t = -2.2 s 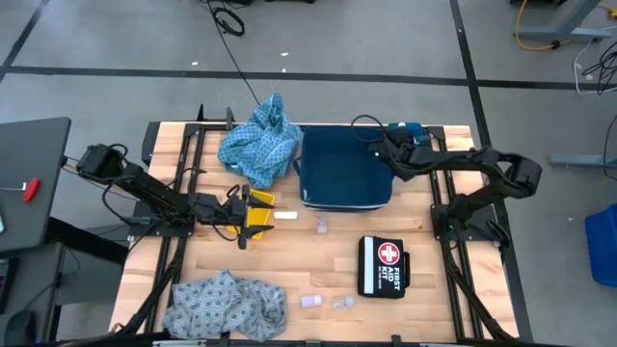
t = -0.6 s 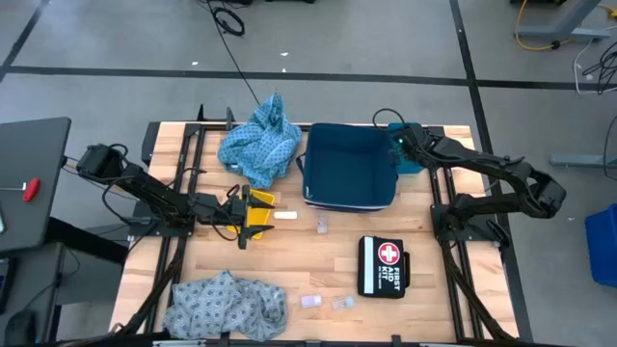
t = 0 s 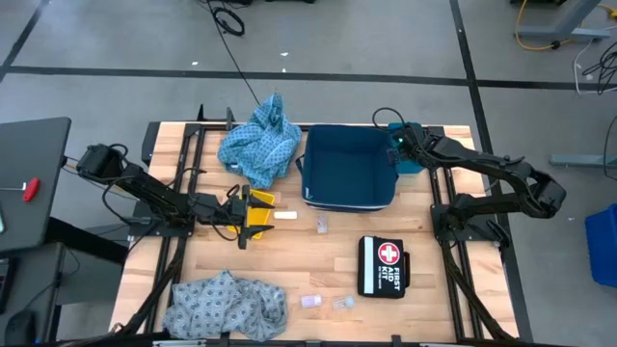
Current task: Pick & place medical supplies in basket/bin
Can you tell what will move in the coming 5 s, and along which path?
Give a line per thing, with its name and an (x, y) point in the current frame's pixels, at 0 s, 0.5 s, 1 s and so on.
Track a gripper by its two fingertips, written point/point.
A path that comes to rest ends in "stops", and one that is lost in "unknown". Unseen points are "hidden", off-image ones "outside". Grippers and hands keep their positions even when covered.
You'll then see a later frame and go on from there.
robot's left gripper: (275, 208)/(275, 227) (275, 208)/(275, 227) (275, 209)/(275, 227) (283, 212)/(284, 230) (285, 211)/(286, 229) (285, 211)/(286, 229) (284, 211)/(286, 229) (283, 215)/(284, 233) (282, 213)/(284, 230) (283, 210)/(285, 226) (283, 214)/(284, 216)
robot's right gripper: (405, 148)/(414, 145) (413, 140)/(423, 138) (371, 128)/(379, 122) (345, 172)/(349, 161) (353, 173)/(354, 172) (326, 185)/(326, 185) (304, 189)/(304, 189) (302, 185)/(302, 185) (317, 189)/(320, 178) (318, 197)/(322, 184) (319, 202)/(322, 189)

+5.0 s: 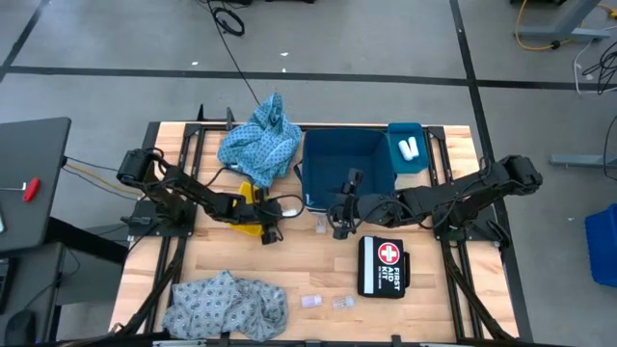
small yellow bin: (249, 209) (240, 206) (238, 207) stops
robot's right gripper: (319, 202)/(322, 189) (319, 210)/(321, 197) (317, 215)/(319, 203) (303, 222)/(304, 210) (303, 218)/(304, 202) (301, 222)/(301, 205) (298, 223)/(299, 205) (298, 223)/(298, 209) (297, 225)/(296, 211) (296, 222)/(295, 213) (296, 220)/(295, 218)

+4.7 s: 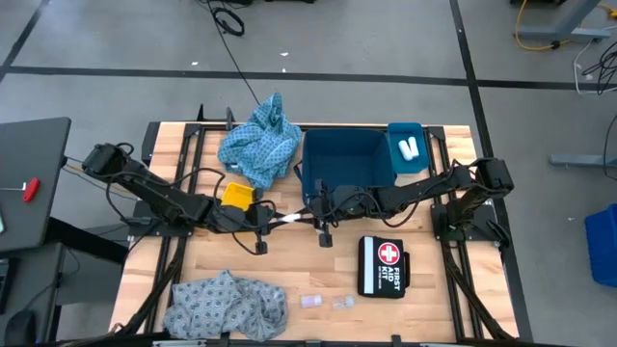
white gauze roll: (290, 218) (290, 221) (289, 221) (287, 207) (295, 191) (317, 173) (358, 144) (392, 125) (407, 132) (404, 138) (403, 143)
robot's left gripper: (289, 216)/(289, 220) (288, 213)/(289, 226) (286, 213)/(286, 238) (264, 200)/(265, 223) stops
robot's right gripper: (296, 220)/(295, 216) (296, 221)/(296, 219) (296, 220)/(296, 218) (292, 215)/(292, 213) (290, 193)/(290, 191) (324, 175)/(324, 174) (363, 146)/(364, 145) (398, 129)/(400, 129) (407, 137)/(409, 137) (405, 143)/(406, 143) (402, 144)/(407, 143)

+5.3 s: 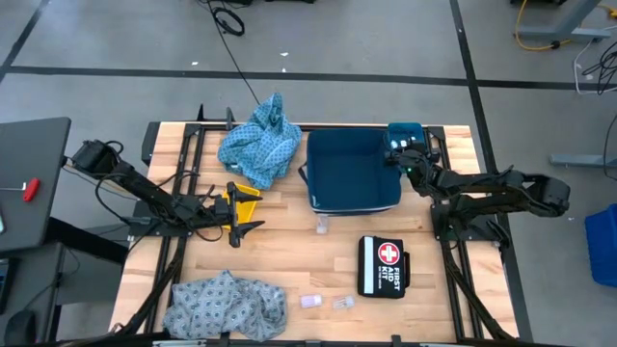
robot's right gripper: (398, 143)/(410, 142) (394, 140)/(404, 139) (401, 132)/(412, 131) (384, 131)/(398, 127) (355, 151)/(358, 146) (343, 174)/(343, 174) (323, 187)/(323, 187) (306, 186)/(306, 186) (301, 176)/(301, 174) (298, 213)/(298, 203) (316, 259)/(313, 246)

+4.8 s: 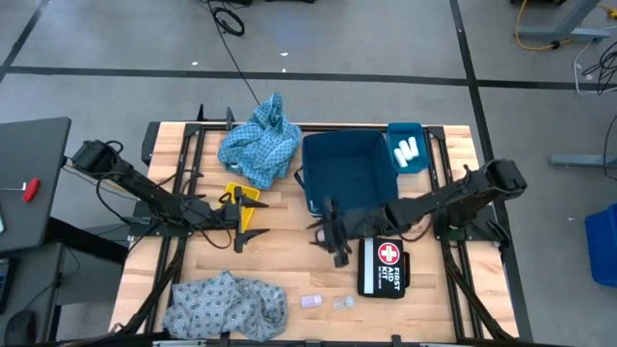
clear bottle with pale blue cap: (343, 303) (343, 303) (343, 303) (343, 303) hidden hidden hidden hidden (297, 247) (282, 229) (270, 216)
robot's right gripper: (310, 242)/(308, 228) (325, 282)/(322, 269) (329, 298)/(325, 283) (345, 308)/(341, 293) (348, 311)/(345, 296) (346, 311)/(343, 296) (345, 308)/(343, 298) (338, 301)/(336, 292) (316, 269)/(315, 259) (275, 229)/(276, 218) (269, 220)/(270, 210)

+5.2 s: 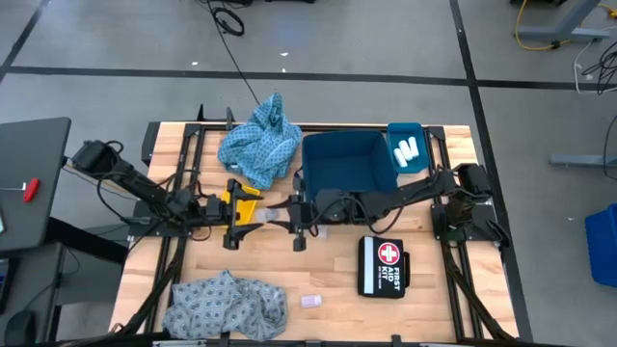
clear bottle with pale blue cap: (268, 215) (265, 211) (264, 214) (265, 212) (265, 212) (263, 212) (265, 211) (263, 209) (261, 208) (256, 230) (253, 229)
robot's left gripper: (264, 198)/(264, 223) (264, 202)/(264, 221) (265, 202)/(266, 219) (265, 205)/(265, 225) (267, 201)/(268, 224) (267, 203)/(268, 216) (268, 202)/(269, 214) (270, 199)/(271, 210) (268, 200)/(272, 210) (265, 235)/(264, 246) (263, 219)/(262, 229)
robot's right gripper: (268, 219)/(268, 209) (265, 217)/(265, 206) (264, 218)/(264, 207) (266, 218)/(265, 208) (265, 217)/(264, 207) (264, 218)/(264, 208) (265, 218)/(265, 208) (273, 223)/(273, 203) (282, 238)/(279, 222) (285, 245)/(282, 229) (286, 247)/(283, 231)

